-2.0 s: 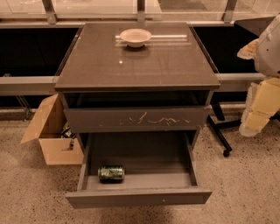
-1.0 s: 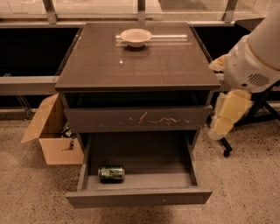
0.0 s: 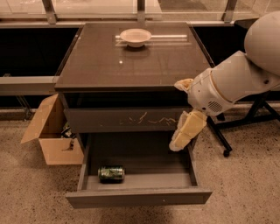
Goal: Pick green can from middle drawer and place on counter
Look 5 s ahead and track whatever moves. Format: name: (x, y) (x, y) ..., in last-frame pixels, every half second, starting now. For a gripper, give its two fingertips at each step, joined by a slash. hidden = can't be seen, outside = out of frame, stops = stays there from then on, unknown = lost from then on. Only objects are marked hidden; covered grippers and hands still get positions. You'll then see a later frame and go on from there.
robot gripper: (175, 85)/(173, 148) (166, 98)/(171, 158) (157, 111)/(165, 168) (149, 123)/(158, 175) (144, 130)/(150, 178) (142, 133)/(148, 179) (136, 137)/(141, 180) (132, 139)/(135, 180) (126, 142)/(126, 181) (123, 143)/(122, 182) (119, 145)/(118, 183)

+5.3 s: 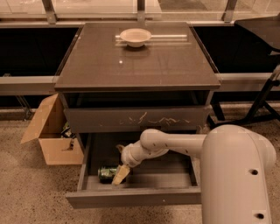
green can: (111, 173) (111, 173) (110, 173) (110, 172) (112, 170) (114, 168) (122, 167) (122, 167) (126, 168) (131, 168) (138, 164)
robot gripper: (117, 146)/(115, 184) (115, 147)/(113, 184) (111, 152)/(109, 181) (108, 158)/(107, 179) (109, 158)/(109, 177) (110, 159)/(111, 176) (119, 158)/(120, 176) (119, 158)/(120, 176) (121, 158)/(123, 177) (126, 158)/(130, 179) (133, 153)/(136, 176)

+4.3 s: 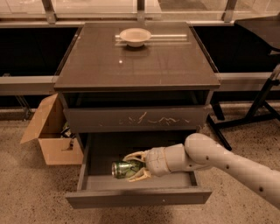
green can: (128, 169) (136, 165) (140, 162) (145, 153) (155, 134) (165, 114) (169, 95) (169, 75) (166, 61) (161, 49) (158, 43)
robot gripper: (123, 159)/(128, 180) (131, 154)/(134, 177) (135, 150)/(137, 174) (140, 142)/(141, 166) (150, 122)/(151, 147) (160, 102)/(161, 128) (164, 83)/(165, 108) (166, 64)/(165, 87) (164, 49)/(162, 72) (161, 38)/(158, 60) (157, 32)/(154, 52)

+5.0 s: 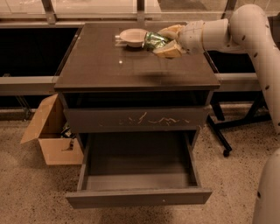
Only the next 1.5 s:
green can: (158, 43) (160, 42) (159, 49) (157, 55)
robot gripper: (157, 32)/(154, 52) (160, 32)/(155, 50) (165, 28)/(156, 55) (170, 25)/(157, 61)

